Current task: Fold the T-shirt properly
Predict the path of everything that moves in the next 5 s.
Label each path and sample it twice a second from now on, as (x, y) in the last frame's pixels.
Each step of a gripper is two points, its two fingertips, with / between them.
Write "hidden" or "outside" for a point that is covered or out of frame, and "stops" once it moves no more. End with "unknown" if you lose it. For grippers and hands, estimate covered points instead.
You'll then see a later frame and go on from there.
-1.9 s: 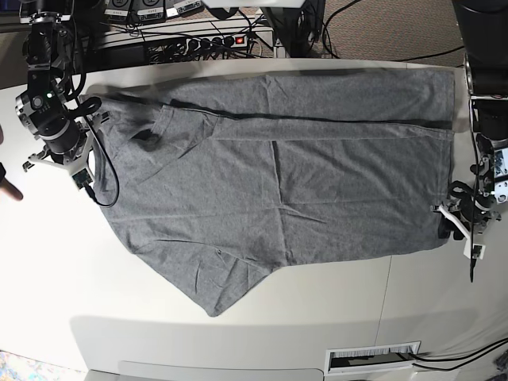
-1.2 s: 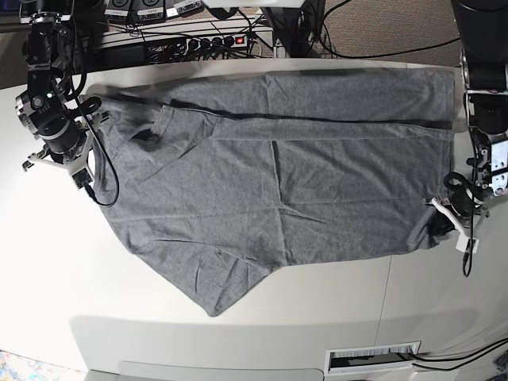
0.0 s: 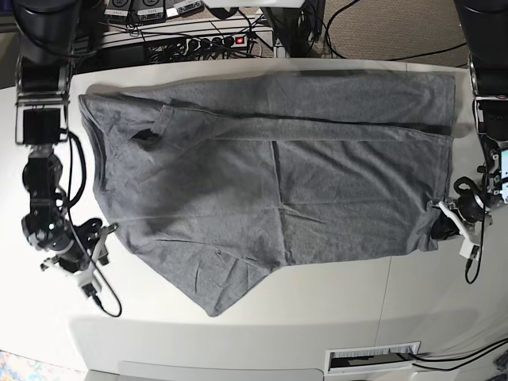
gray T-shirt: (270, 177) (270, 177) (270, 177) (271, 176) (271, 174) (267, 169) (265, 159) (266, 148) (266, 143) stops
robot's left gripper: (434, 240)/(433, 240) (434, 241)/(433, 240) (434, 241)/(433, 240) (434, 241)/(433, 240) (438, 244)/(437, 244) (455, 236)/(455, 236) (455, 199)/(454, 199) (470, 192)/(470, 192) (465, 153)/(465, 153) (466, 164)/(465, 164) (451, 151)/(450, 151)
robot's right gripper: (103, 251)/(91, 257) (124, 246)/(113, 252) (122, 238)/(111, 244) (124, 227)/(119, 230) (116, 232)/(115, 233) (103, 241)/(102, 241) (95, 223)/(94, 224) (89, 195)/(88, 195) (84, 190)/(84, 190) (88, 187)/(88, 187) (97, 169)/(97, 170)

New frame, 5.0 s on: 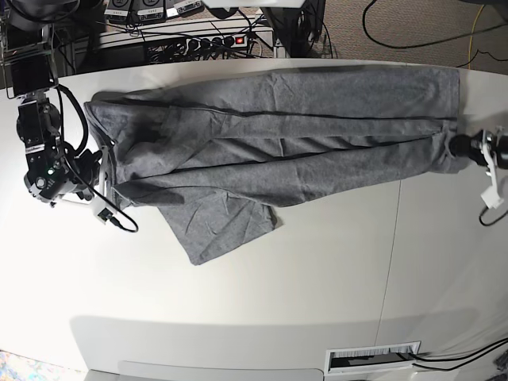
robot's left gripper: (451, 151)/(450, 151) (468, 166)/(467, 166) (459, 123)/(458, 122) (461, 123)/(460, 122) (460, 120)/(459, 119) (461, 104)/(453, 97) (438, 141)/(435, 139) (418, 132)/(418, 132) (391, 127)/(390, 127) (390, 127)/(389, 127) (397, 126)/(396, 126)
robot's right gripper: (97, 169)/(97, 170) (95, 169)/(95, 170) (92, 172)/(91, 172) (61, 181)/(61, 182) (79, 183)/(78, 183) (85, 183)/(85, 183) (92, 182)/(91, 183) (147, 211)/(139, 218) (159, 238)/(150, 244) (174, 231)/(160, 237) (168, 227)/(168, 227)

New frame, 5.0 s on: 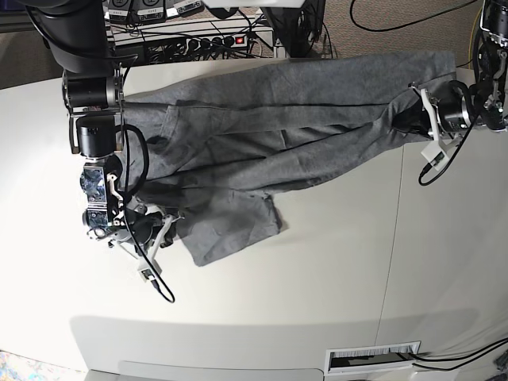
gray T-shirt: (266, 133) (268, 135) (269, 136) (270, 136) (270, 136) (270, 135) (270, 134) (272, 130) (274, 121) (274, 113) (274, 108)
robot's left gripper: (397, 126)/(396, 126) (400, 134)/(400, 133) (402, 138)/(401, 137) stops
robot's right gripper: (168, 227)/(168, 227) (177, 228)/(176, 228) (178, 250)/(162, 259) (191, 229)/(176, 237) (199, 227)/(197, 228) (205, 220)/(204, 221) (208, 220)/(208, 220) (199, 179)/(199, 179) (214, 123)/(213, 124) (179, 125)/(179, 125) (174, 101)/(173, 102)

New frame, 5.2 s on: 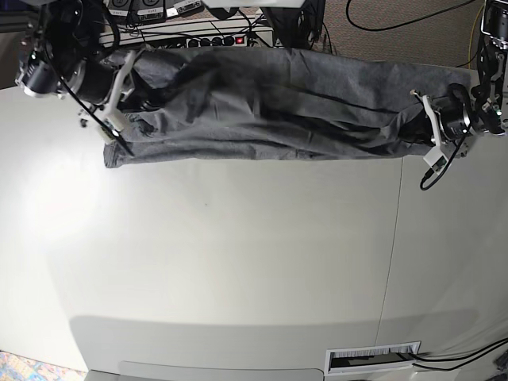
gray T-shirt: (274, 106) (274, 106) (274, 106) (275, 106) (275, 111) (274, 122) (273, 134) (273, 138) stops
robot's left gripper: (402, 137)/(402, 137) (402, 138)/(402, 137) (402, 138)/(402, 137) (402, 138)/(402, 137) (402, 139)/(402, 139) (406, 158)/(406, 157) (410, 173)/(410, 172) (466, 170)/(456, 166) (470, 159)/(460, 156) (473, 141)/(465, 142) (467, 123)/(458, 124)
robot's right gripper: (155, 97)/(154, 98) (129, 111)/(128, 112) (117, 121)/(110, 126) (124, 121)/(124, 121) (151, 125)/(150, 125) (142, 165)/(141, 165) (134, 177)/(133, 178) (123, 180)/(123, 180) (115, 180)/(115, 181) stops

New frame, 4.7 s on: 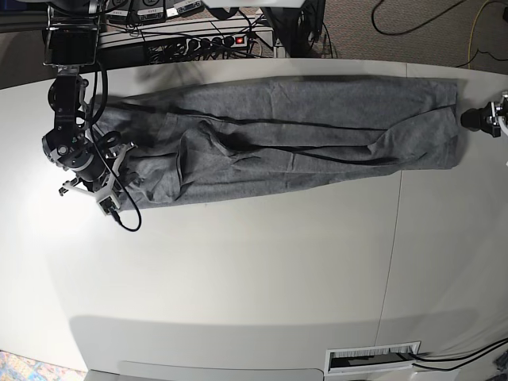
gray T-shirt: (273, 138) (273, 138) (273, 138) (273, 138) (273, 138) (273, 138) (274, 143) (242, 144) (229, 144) (223, 144) (224, 143)
robot's left gripper: (470, 125)/(462, 126) (464, 127)/(456, 128) (469, 136)/(461, 137) (470, 136)/(461, 138) (457, 136)/(449, 138) (436, 130)/(431, 131) (425, 150)/(424, 150) (359, 157)/(357, 155) (303, 153)/(302, 151) (262, 148)/(261, 146) (268, 146)/(262, 137)
robot's right gripper: (115, 181)/(114, 181) (115, 181)/(114, 181) (115, 181)/(114, 181) (115, 181)/(114, 181) (114, 180)/(114, 180) (114, 180)/(114, 180) (121, 179)/(121, 180) (134, 180)/(133, 181) stops

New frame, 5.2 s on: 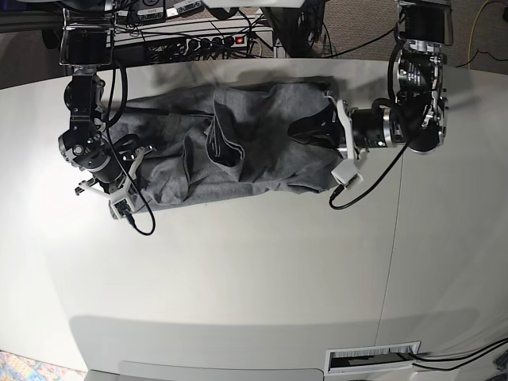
gray T-shirt: (225, 143) (225, 143) (225, 143) (237, 151) (255, 155) (271, 157) (276, 156) (276, 156) (277, 157) (279, 158) (265, 160)
robot's left gripper: (288, 136)/(288, 136) (248, 145)/(248, 144) (251, 154)/(250, 153) (304, 165)/(303, 164) (332, 177)/(331, 176) (350, 185)/(349, 185) (375, 173)/(375, 172) (382, 150)/(381, 149) (380, 146)/(380, 145) (380, 146)/(379, 146) (366, 142)/(365, 142)
robot's right gripper: (134, 180)/(133, 181) (134, 180)/(134, 181) (134, 179)/(133, 179) (138, 178)/(137, 178) (164, 175)/(156, 179) (148, 172)/(134, 179) (168, 164)/(156, 168) (193, 161)/(181, 164) (213, 163)/(202, 165) (225, 161)/(222, 162) (210, 176)/(208, 177)

